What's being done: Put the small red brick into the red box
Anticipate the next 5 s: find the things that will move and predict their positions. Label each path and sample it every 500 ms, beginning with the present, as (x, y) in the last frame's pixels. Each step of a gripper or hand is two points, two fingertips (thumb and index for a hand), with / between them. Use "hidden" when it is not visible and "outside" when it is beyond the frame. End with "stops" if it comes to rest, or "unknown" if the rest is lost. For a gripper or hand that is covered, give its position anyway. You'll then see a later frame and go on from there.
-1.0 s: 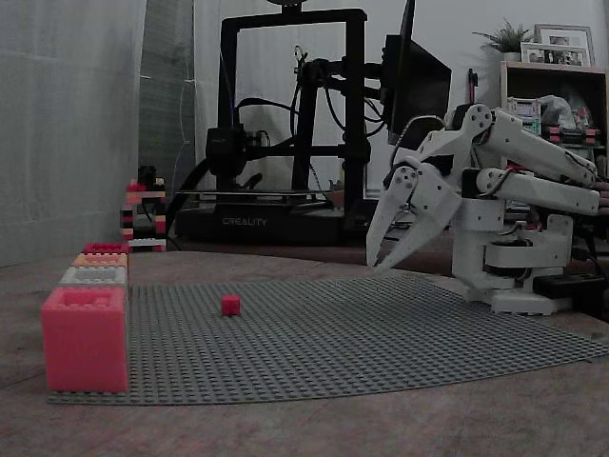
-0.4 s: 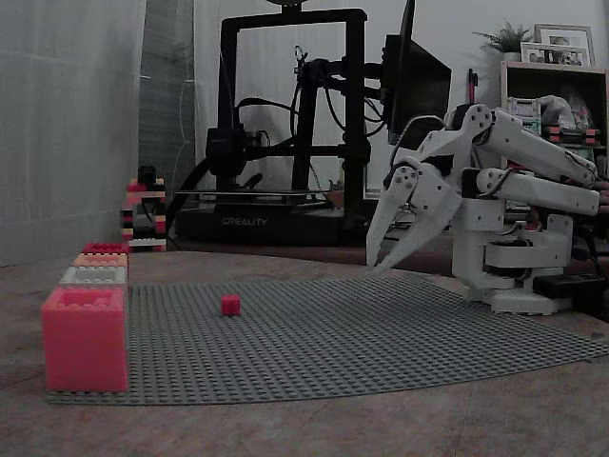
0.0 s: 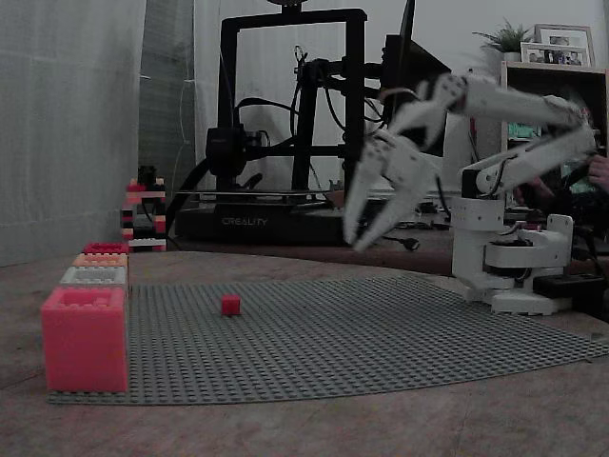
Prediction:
small red brick: (230, 305) (230, 305) (230, 305) (228, 305) (221, 297) (214, 290) (153, 225) (121, 227) (109, 226) hidden hidden
human hand: (594, 167)/(592, 158) (561, 149)/(559, 140) (553, 150)/(549, 142) (552, 151)/(549, 143) (551, 151)/(548, 143) (549, 151)/(546, 143) (543, 153)/(539, 146) (540, 154)/(535, 150) (542, 153)/(537, 148) (552, 146)/(549, 138) (579, 163)/(577, 156)
gripper: (346, 242)/(345, 241) (265, 265)/(247, 260) (237, 296)/(215, 293) (240, 306)/(217, 303) (241, 314)/(220, 312) (232, 309)/(220, 308) (150, 230)/(142, 224) (117, 240)/(111, 233) (109, 239)/(101, 228) (126, 214)/(125, 214) (256, 206)/(256, 206)

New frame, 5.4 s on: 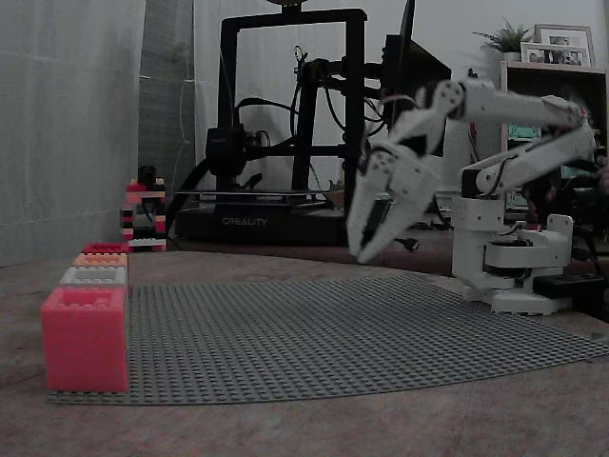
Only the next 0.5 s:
gripper: (356, 257)/(356, 257) (375, 269)/(375, 269)

